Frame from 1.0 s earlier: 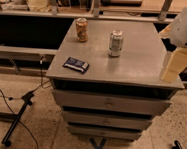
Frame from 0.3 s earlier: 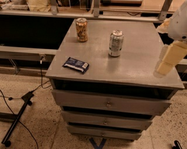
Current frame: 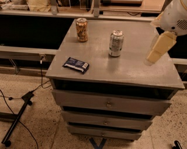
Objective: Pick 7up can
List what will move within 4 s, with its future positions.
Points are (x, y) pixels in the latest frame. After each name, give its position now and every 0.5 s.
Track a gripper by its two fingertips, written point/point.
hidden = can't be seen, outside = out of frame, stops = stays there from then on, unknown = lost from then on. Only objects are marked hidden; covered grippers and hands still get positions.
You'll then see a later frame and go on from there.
silver 7up can: (116, 43) (116, 43) (116, 43) (116, 43) (116, 43) (116, 43) (116, 43) (120, 33) (123, 23)
robot gripper: (148, 63)/(148, 25) (138, 54)/(142, 23) (130, 49)/(137, 23) (123, 49)/(131, 25) (117, 49)/(124, 28) (112, 48)/(119, 31) (111, 44)/(115, 35) (115, 34)/(119, 24) (120, 23)/(123, 14)

